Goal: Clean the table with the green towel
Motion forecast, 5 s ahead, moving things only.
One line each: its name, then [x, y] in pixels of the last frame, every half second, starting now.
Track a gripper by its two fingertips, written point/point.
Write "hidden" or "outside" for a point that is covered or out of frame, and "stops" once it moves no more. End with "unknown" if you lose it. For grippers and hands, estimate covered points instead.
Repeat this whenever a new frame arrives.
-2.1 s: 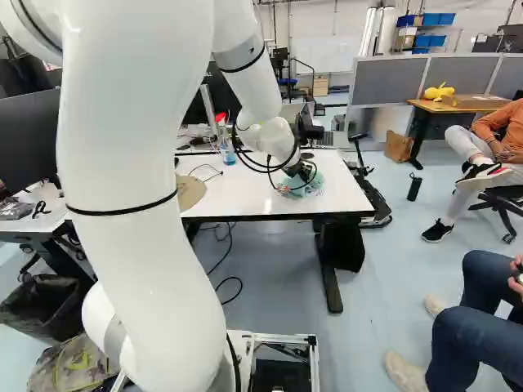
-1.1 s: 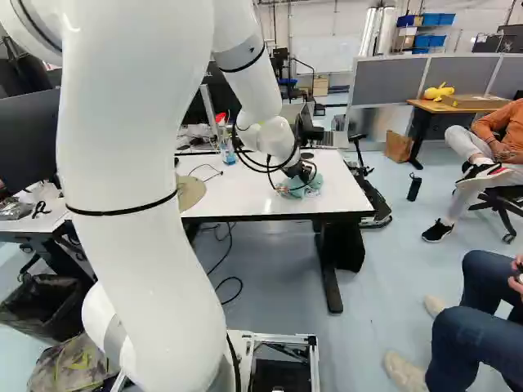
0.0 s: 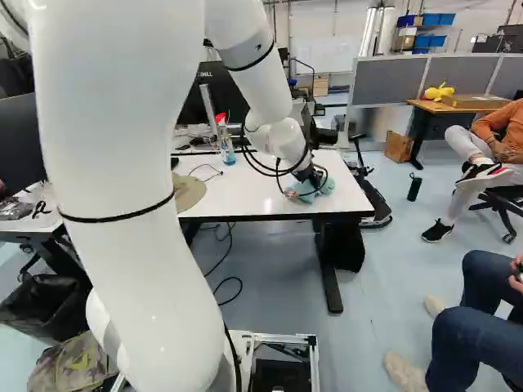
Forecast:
green towel: [312, 189] [307, 194] [305, 191] [307, 185] [316, 184] [318, 190] [310, 193] [302, 191] [304, 187] [304, 185] [293, 186]
robot's right gripper: [313, 189]/[319, 191] [310, 195]/[316, 197] [302, 191]/[307, 192] [306, 185]/[312, 186] [317, 184]/[323, 185] [321, 190]/[327, 192] [311, 194]/[316, 196] [301, 191]/[306, 192] [307, 186]/[312, 187] [308, 185]/[313, 186] [295, 182]/[301, 183]

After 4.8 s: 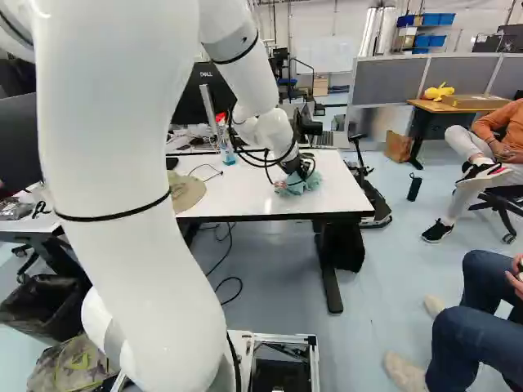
green towel: [300, 183] [284, 190] [274, 196] [279, 191] [289, 187] [298, 184] [301, 182] [301, 183] stops
robot's right gripper: [301, 181]/[307, 182] [286, 187]/[291, 188] [276, 195]/[282, 196] [279, 190]/[285, 191] [296, 179]/[302, 180] [298, 182]/[304, 183] [302, 177]/[308, 178] [303, 183]/[308, 184] [302, 183]/[308, 184] stops

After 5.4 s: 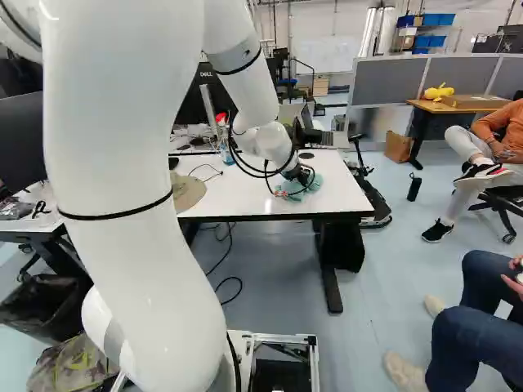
green towel: [301, 186] [306, 187] [308, 192] [301, 197] [298, 192] [308, 192] [319, 191] [311, 195] [302, 193] [305, 187] [310, 185]
robot's right gripper: [301, 187]/[307, 188] [308, 187]/[314, 188] [312, 194]/[317, 195] [303, 196]/[309, 198] [299, 192]/[304, 193] [310, 190]/[316, 191] [320, 192]/[326, 194] [312, 196]/[318, 198] [301, 193]/[307, 195] [305, 187]/[310, 189] [312, 187]/[318, 188]

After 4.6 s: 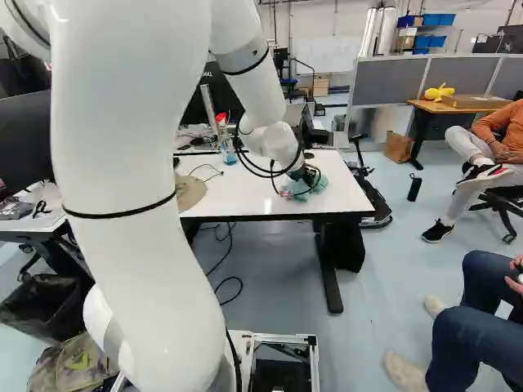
green towel: [306, 186] [309, 185] [306, 182] [293, 183] [278, 189] [275, 188] [268, 182] [259, 177] [248, 176] [236, 175] [230, 180]
robot's right gripper: [307, 187]/[313, 188] [312, 187]/[318, 188] [310, 180]/[316, 182] [295, 180]/[301, 182] [280, 188]/[286, 189] [280, 186]/[286, 188] [273, 179]/[279, 180] [262, 174]/[268, 174] [251, 171]/[256, 171] [239, 171]/[244, 171] [227, 171]/[232, 171]

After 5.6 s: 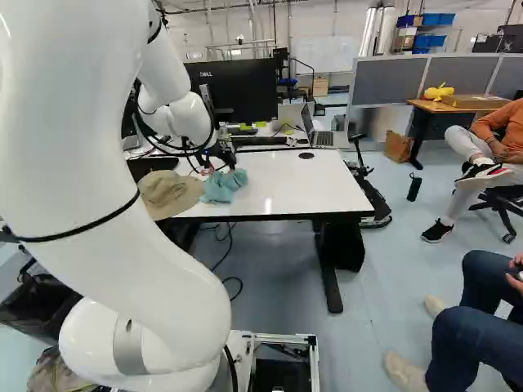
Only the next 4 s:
robot's right gripper: [220, 171]/[233, 171] [210, 170]/[241, 169] [211, 170]/[242, 170] [214, 172]/[245, 171] [217, 175]/[250, 174] [221, 179]/[255, 178] [223, 183]/[257, 183] [223, 186]/[259, 186] [223, 188]/[260, 188]

